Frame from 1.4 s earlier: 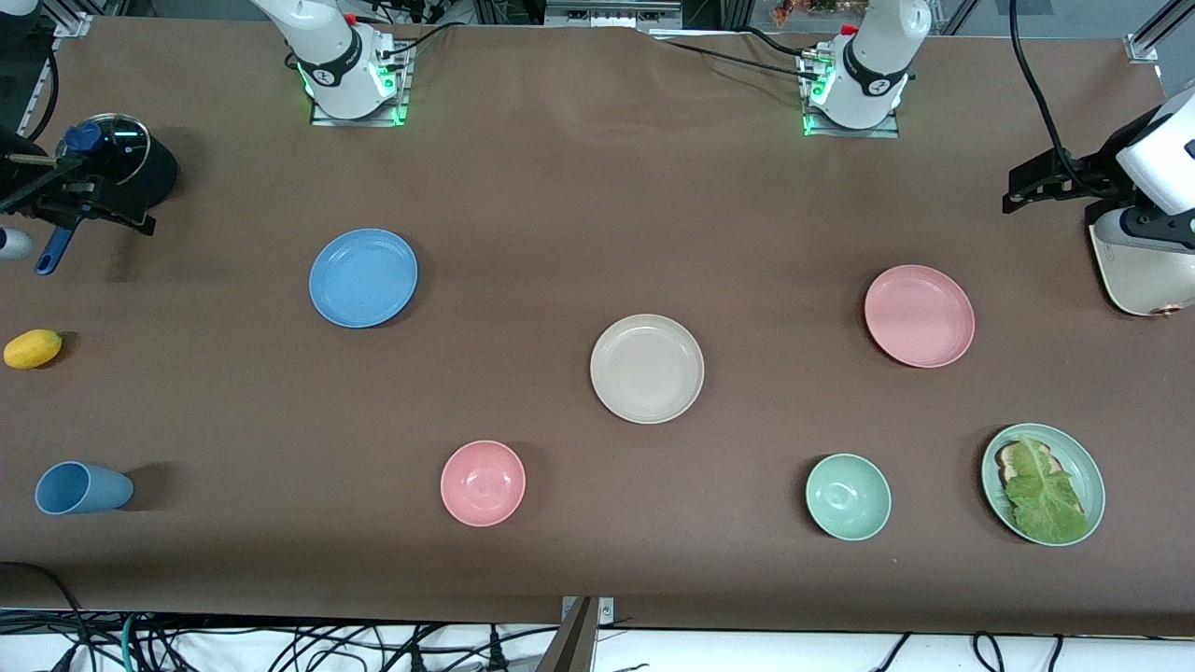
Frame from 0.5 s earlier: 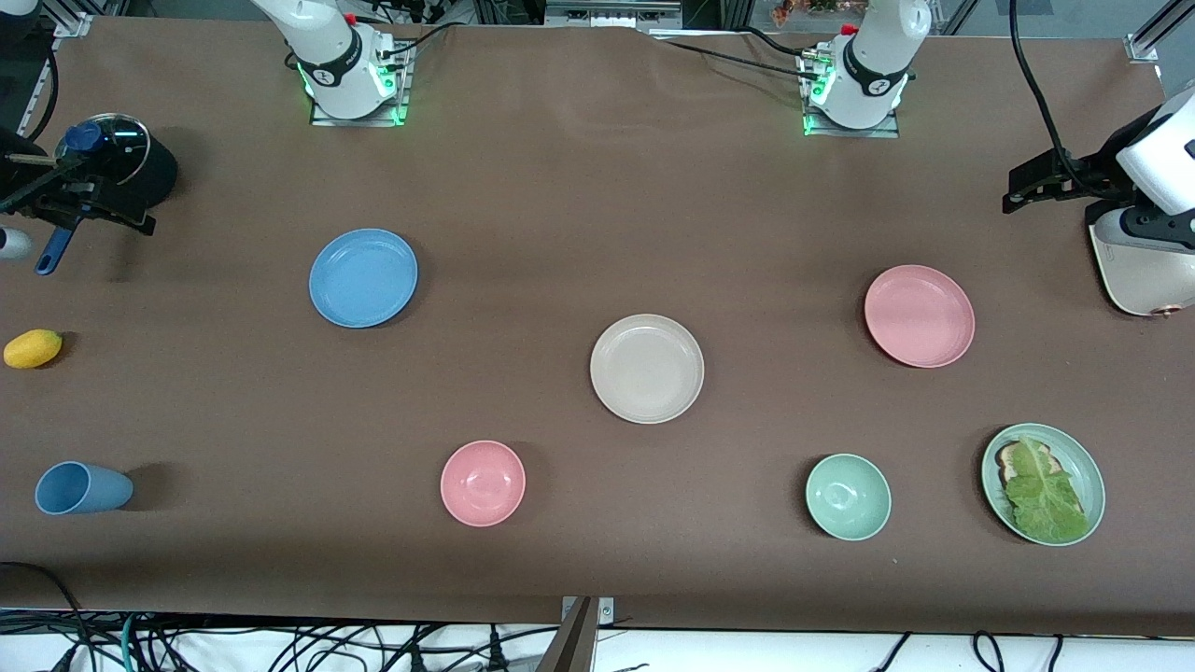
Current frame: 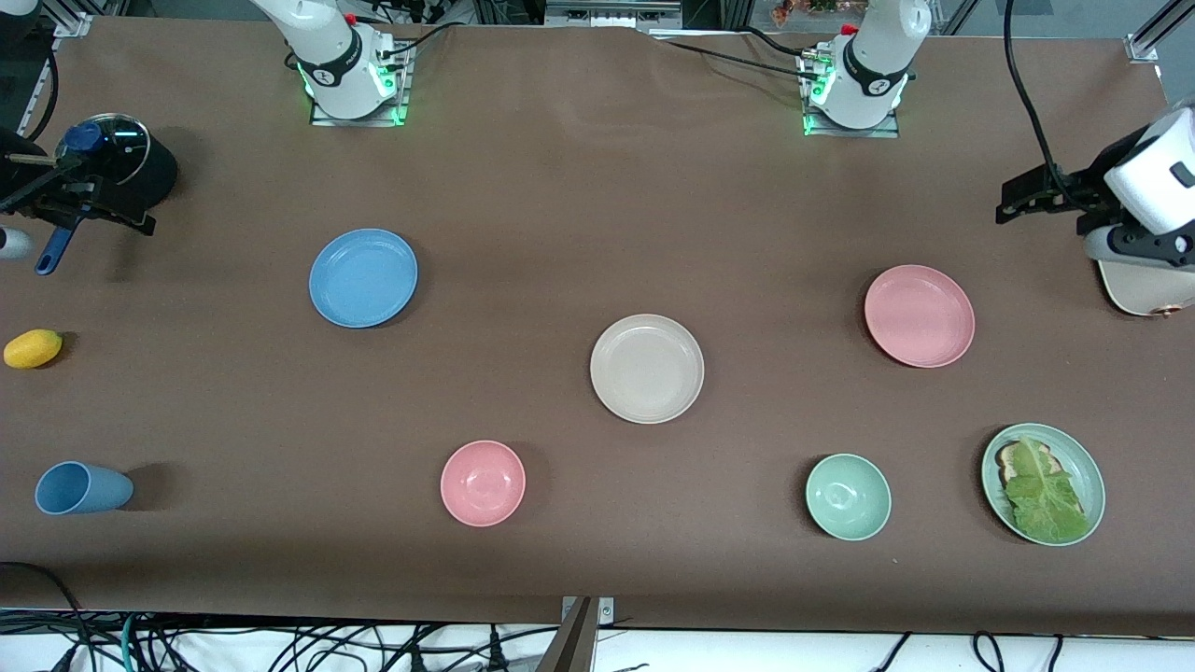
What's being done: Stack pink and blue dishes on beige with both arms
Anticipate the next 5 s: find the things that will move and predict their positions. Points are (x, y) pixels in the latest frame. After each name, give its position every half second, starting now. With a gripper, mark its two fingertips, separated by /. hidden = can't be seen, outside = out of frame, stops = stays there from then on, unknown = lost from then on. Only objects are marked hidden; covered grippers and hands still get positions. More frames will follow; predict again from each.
robot's left gripper: (1001, 215)/(1076, 225) (966, 273)/(1032, 283) (971, 300)/(1027, 305) (986, 316)/(1033, 325) (984, 314)/(1026, 326) (985, 309)/(1023, 321) (972, 317)/(1007, 326) (958, 326)/(991, 335) (949, 332)/(979, 340) (956, 337)/(965, 339) (962, 337)/(964, 338)

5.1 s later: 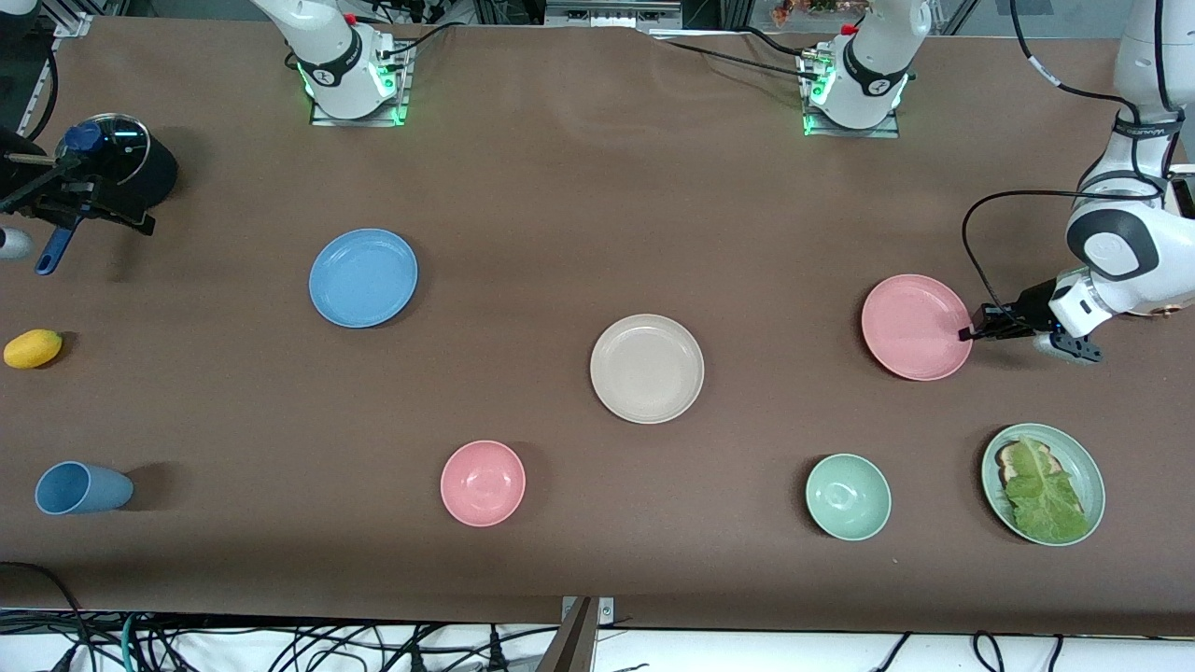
pink plate: (917, 327) (925, 325) (924, 324) (820, 339) (748, 349) (711, 354) (675, 358) (655, 362) stops
robot's left gripper: (962, 337)/(963, 338) (969, 342)/(971, 343) (982, 338)/(985, 339) (887, 346)/(890, 346) (781, 365)/(783, 365) (718, 370)/(721, 370) (703, 361)/(705, 361) (705, 361)/(709, 361) (697, 363)/(720, 364) (718, 358)/(747, 359) (779, 329)/(815, 332)
robot's right gripper: (76, 224)/(149, 229) (76, 224)/(149, 229) (76, 224)/(149, 229) (76, 224)/(148, 229) (76, 223)/(149, 229) (76, 223)/(149, 228) (77, 222)/(149, 228) (77, 222)/(149, 227) (73, 221)/(145, 227) (91, 230)/(159, 237) (175, 253)/(232, 259)

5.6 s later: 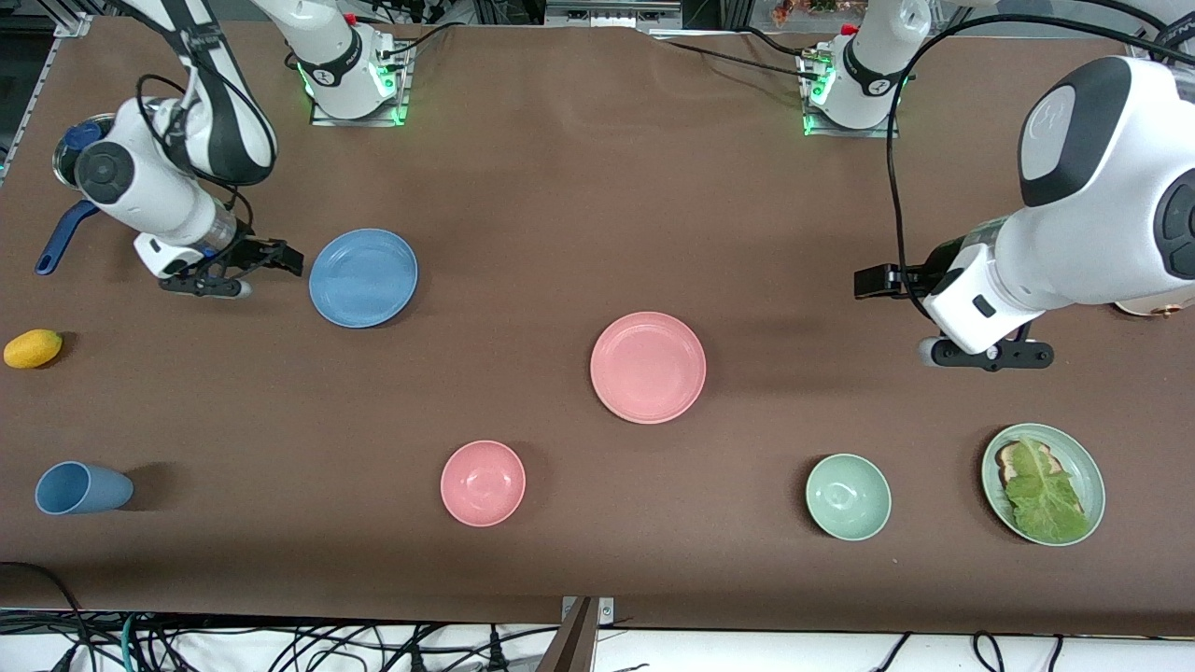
blue plate: (364, 276) (364, 276) (364, 276) (368, 280) (373, 287) (379, 295) (479, 318) (589, 345) (631, 358) (646, 364) (648, 366)
robot's left gripper: (861, 289)/(927, 292) (936, 285)/(1010, 282) (935, 235)/(1016, 240) (1020, 262)/(1097, 255) (1018, 260)/(1094, 253) (1034, 213)/(1114, 211) (1033, 218)/(1109, 222) (1021, 205)/(1096, 210) (1017, 210)/(1091, 214) (1016, 210)/(1090, 214) (1012, 220)/(1085, 223)
robot's right gripper: (249, 268)/(296, 272) (273, 280)/(317, 285) (293, 282)/(332, 283) (314, 284)/(332, 284) (322, 287)/(326, 287) (325, 293)/(327, 293) (425, 306)/(428, 306) (538, 340)/(541, 340) (579, 344)/(582, 345) (593, 352)/(595, 353) (582, 355)/(604, 358)

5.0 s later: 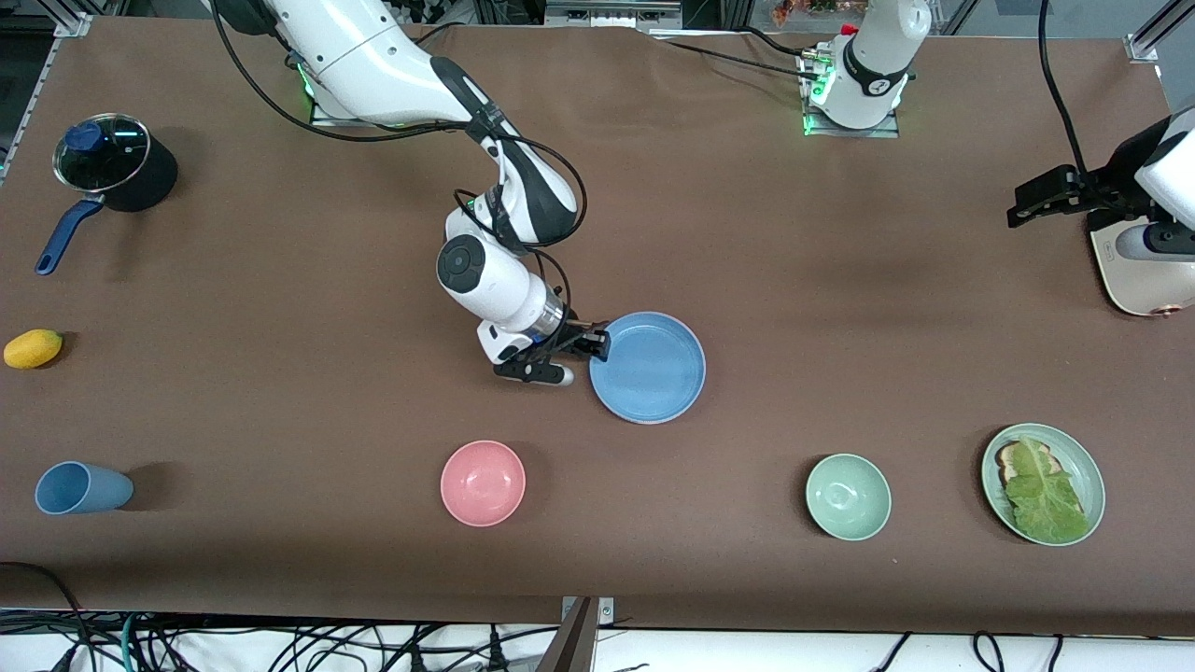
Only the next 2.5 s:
robot's right gripper: (584, 355)/(604, 357) (501, 354)/(551, 360) (343, 320)/(407, 323) (176, 265)/(242, 277) (119, 227)/(191, 239) (114, 227)/(183, 239)

